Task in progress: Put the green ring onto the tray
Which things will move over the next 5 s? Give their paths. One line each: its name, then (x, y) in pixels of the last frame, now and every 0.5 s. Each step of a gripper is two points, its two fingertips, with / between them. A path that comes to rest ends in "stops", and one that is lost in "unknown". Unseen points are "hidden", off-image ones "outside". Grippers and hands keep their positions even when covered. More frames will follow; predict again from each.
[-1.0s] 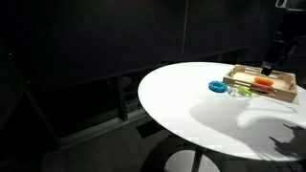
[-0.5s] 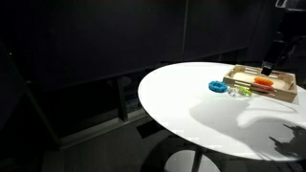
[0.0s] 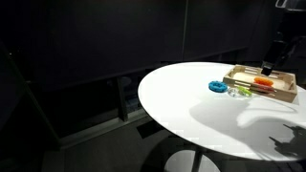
gripper: (277, 67)/(265, 74) (276, 65)/(264, 71) (270, 65)/(256, 70) (261, 78)/(248, 83) (258, 81)/(245, 85) (257, 85)/(245, 90) (254, 87)/(241, 92) (249, 87)/(237, 92) (245, 87)/(234, 92) (242, 88)/(233, 91) (238, 88)/(235, 89)

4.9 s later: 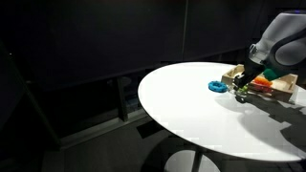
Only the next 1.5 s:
green ring: (241, 88) (245, 80) (248, 73) (243, 79)
gripper: (238, 88)/(234, 89) (237, 84)/(235, 85) (247, 71)/(245, 71) (261, 68)/(253, 71)

